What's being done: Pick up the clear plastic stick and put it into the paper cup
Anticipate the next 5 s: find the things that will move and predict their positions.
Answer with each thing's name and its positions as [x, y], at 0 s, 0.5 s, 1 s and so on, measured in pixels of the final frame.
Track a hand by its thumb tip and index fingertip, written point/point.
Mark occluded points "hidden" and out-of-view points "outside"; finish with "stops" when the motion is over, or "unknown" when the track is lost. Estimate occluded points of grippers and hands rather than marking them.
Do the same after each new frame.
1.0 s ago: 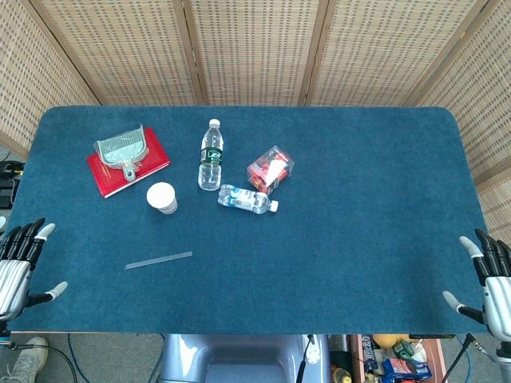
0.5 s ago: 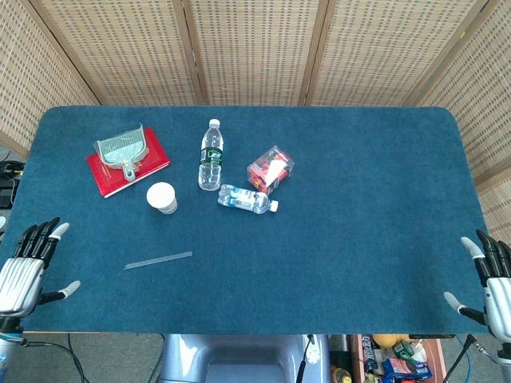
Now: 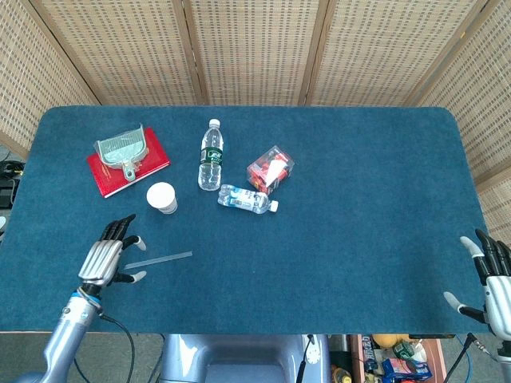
clear plastic stick: [159, 260] [159, 260] [159, 260] [159, 261] [158, 266] [162, 259] [158, 231] [154, 198] [158, 179] [159, 183] [162, 188]
left robot hand: [145, 273]/[145, 248] [167, 260]/[168, 247] [178, 259]/[179, 247] [183, 261]/[183, 250] [183, 261]/[182, 254] [186, 256]/[185, 251] [178, 229]/[176, 224] [162, 192]/[158, 188] [161, 169]/[157, 166] [161, 172]/[157, 169] [166, 179]/[162, 176]

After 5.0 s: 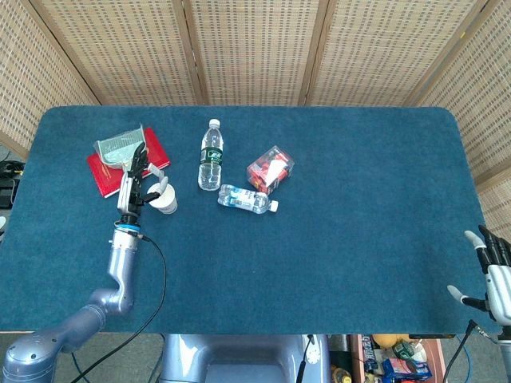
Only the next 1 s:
left robot hand: [166, 179]/[162, 176] [163, 181]/[142, 144] [142, 195]/[115, 144]

